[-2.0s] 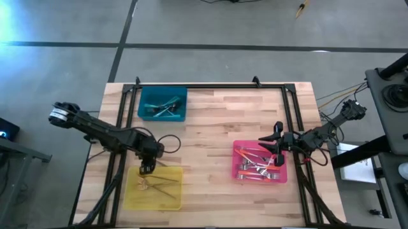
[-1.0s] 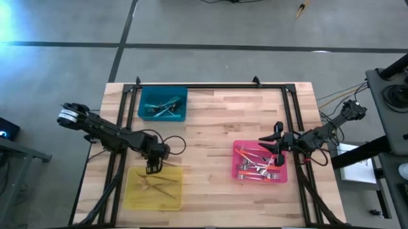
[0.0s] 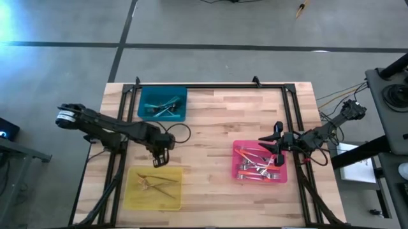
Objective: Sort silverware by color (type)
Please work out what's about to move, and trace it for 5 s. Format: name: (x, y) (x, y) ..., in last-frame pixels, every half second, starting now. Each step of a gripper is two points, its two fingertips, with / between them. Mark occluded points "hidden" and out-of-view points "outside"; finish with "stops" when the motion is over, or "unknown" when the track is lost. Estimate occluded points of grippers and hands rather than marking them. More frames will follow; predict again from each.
robot's left gripper: (163, 153)/(163, 153) (167, 164)/(167, 164) (157, 188)/(157, 188) (162, 176)/(164, 181) (169, 144)/(171, 148) (159, 133)/(160, 137) (141, 104)/(144, 108) (124, 88)/(126, 90) (128, 98)/(130, 99) (144, 114)/(145, 115) (154, 125)/(155, 126)

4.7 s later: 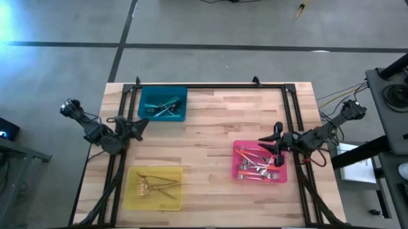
robot's left gripper: (148, 119)/(149, 120) (157, 132)/(157, 133) (159, 153)/(158, 155) (160, 157)/(159, 160) (163, 148)/(163, 151) stops
robot's right gripper: (258, 144)/(258, 140) (261, 154)/(260, 150) (265, 166)/(263, 163) (265, 166)/(263, 163) (265, 165)/(263, 162) (265, 155)/(263, 152) (262, 148)/(261, 144) (258, 128)/(259, 125) (260, 117)/(262, 114) stops

